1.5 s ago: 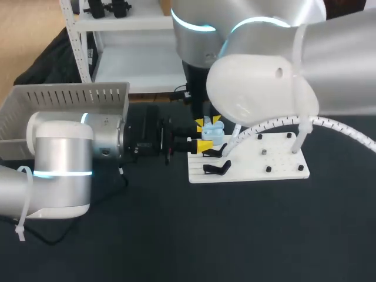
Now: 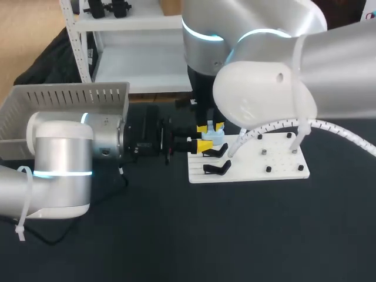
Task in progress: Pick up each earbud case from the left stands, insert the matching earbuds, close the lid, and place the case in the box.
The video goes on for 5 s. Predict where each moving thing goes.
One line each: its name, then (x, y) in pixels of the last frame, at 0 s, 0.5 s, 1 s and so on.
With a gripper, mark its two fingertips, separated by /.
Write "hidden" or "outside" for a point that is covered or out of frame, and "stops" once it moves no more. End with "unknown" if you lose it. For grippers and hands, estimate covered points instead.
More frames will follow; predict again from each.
light blue earbud case: (213, 133) (213, 133) (213, 133) (213, 133) (213, 133) (213, 133) (213, 133) (213, 133) (213, 133) (213, 135) (188, 120)
robot's left gripper: (211, 135)/(212, 142) (211, 135)/(212, 142) (211, 135)/(212, 142) (211, 135)/(212, 142) (211, 135)/(212, 142) (211, 135)/(212, 142) (211, 135)/(212, 142) (211, 135)/(212, 142) (211, 135)/(212, 142) (211, 135)/(212, 142) (192, 118)/(193, 125)
robot's right gripper: (208, 130)/(215, 129) (208, 130)/(215, 129) (208, 130)/(214, 129) (207, 129)/(214, 128) (206, 131)/(213, 130) (200, 127)/(214, 124) (202, 115)/(240, 110) (211, 113)/(248, 110) (215, 121)/(252, 118) (214, 113)/(253, 112) (222, 101)/(264, 104)

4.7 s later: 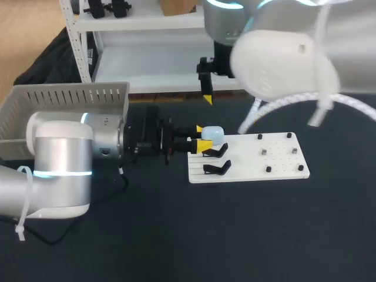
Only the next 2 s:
light blue earbud case: (213, 136) (172, 109) (113, 78) (99, 83) (88, 88)
robot's left gripper: (211, 135)/(212, 142) (171, 108)/(172, 116) (110, 78)/(114, 85) (83, 84)/(88, 89) (84, 90)/(89, 94)
robot's right gripper: (215, 101)/(255, 102) (225, 102)/(266, 105) stops

